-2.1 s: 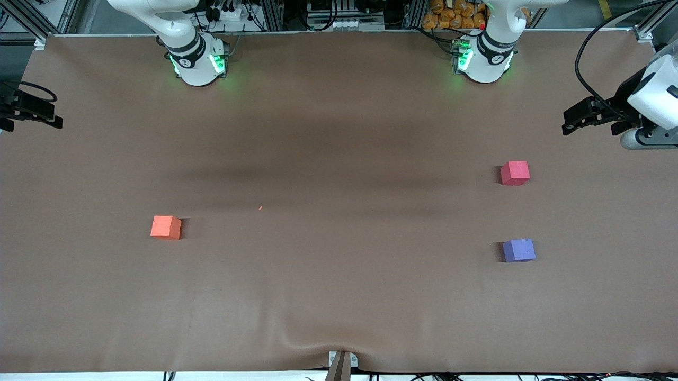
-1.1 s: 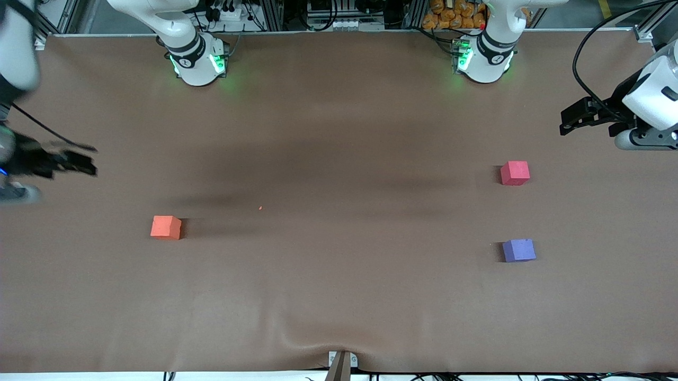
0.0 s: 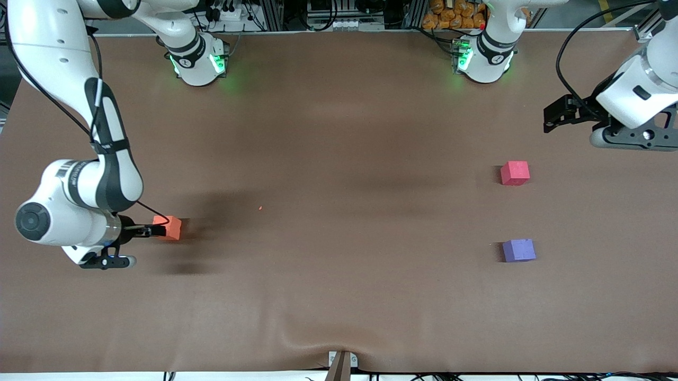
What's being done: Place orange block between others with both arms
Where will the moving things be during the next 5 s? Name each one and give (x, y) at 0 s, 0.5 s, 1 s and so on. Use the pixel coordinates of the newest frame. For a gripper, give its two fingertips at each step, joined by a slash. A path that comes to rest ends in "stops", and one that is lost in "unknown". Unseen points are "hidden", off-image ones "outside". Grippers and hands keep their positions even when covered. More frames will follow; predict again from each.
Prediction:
orange block: (166, 228) (166, 228) (166, 228) (168, 228) (191, 232) (238, 225) (276, 214) (301, 206) stops
robot's left gripper: (547, 129)/(591, 132) (541, 133)/(585, 136) (539, 149)/(582, 151) (534, 151)/(576, 154) (533, 158)/(575, 158) (527, 171)/(567, 170) (477, 202)/(512, 197) (439, 218)/(472, 209) (392, 230)/(421, 219) (336, 227)/(364, 217) (301, 214)/(329, 209)
robot's right gripper: (134, 233)/(163, 232) (144, 235)/(172, 234) (150, 232)/(177, 231) (158, 230)/(176, 228) (166, 237)/(181, 234) (240, 227)/(255, 222) (275, 212)/(290, 208) (295, 204)/(310, 201) (282, 212)/(309, 207) (208, 201)/(240, 197) (74, 156)/(115, 151)

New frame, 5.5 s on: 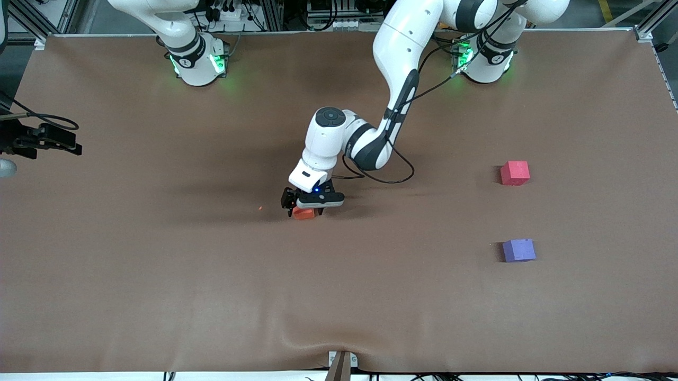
orange block: (304, 208) (311, 210) (317, 212) (332, 220) (408, 260) (482, 270) (514, 246) (547, 222) (539, 216) (527, 221) (522, 219)
robot's left gripper: (289, 214)/(317, 212) (284, 210)/(311, 210) (289, 210)/(311, 209) (321, 224)/(337, 219) (400, 268)/(415, 259) (486, 282)/(501, 273) (552, 252)/(569, 245) (541, 226)/(559, 223) (529, 221)/(546, 218) (519, 227)/(534, 224) (511, 227)/(527, 226)

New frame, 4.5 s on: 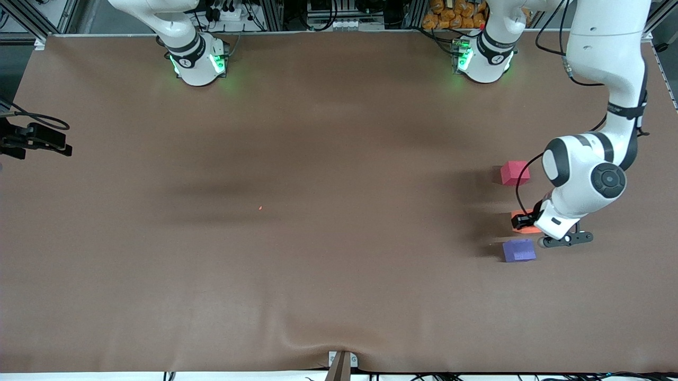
robot's left gripper: (517, 227)/(533, 225) (510, 226)/(526, 225) (513, 222)/(529, 221) (508, 219)/(535, 217) (524, 222)/(555, 221) (557, 214)/(593, 213) (560, 196)/(599, 192) (575, 136)/(617, 128) (576, 116)/(620, 111) (560, 112)/(605, 109) (570, 107)/(616, 104)
robot's right gripper: (26, 155)/(69, 152) (26, 155)/(69, 152) (26, 155)/(69, 152) (25, 154)/(68, 152) (25, 154)/(68, 152) (25, 154)/(68, 152) (23, 154)/(66, 152) (21, 154)/(64, 152) (20, 154)/(64, 152) (17, 147)/(60, 145) (13, 146)/(58, 143)

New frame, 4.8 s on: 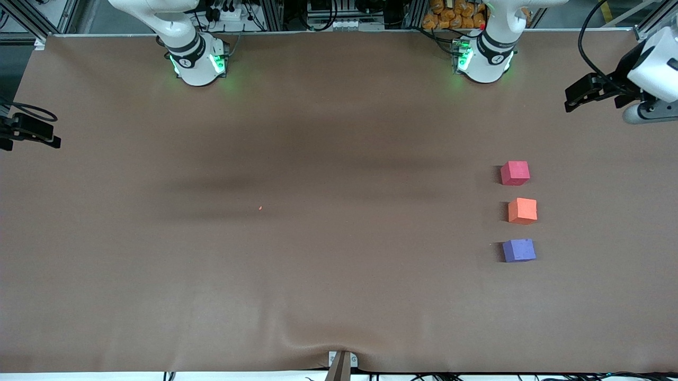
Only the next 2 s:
robot's left gripper: (568, 108)/(614, 104) (569, 107)/(616, 106) (585, 116)/(631, 117) (588, 119)/(634, 120) (578, 125)/(624, 127)

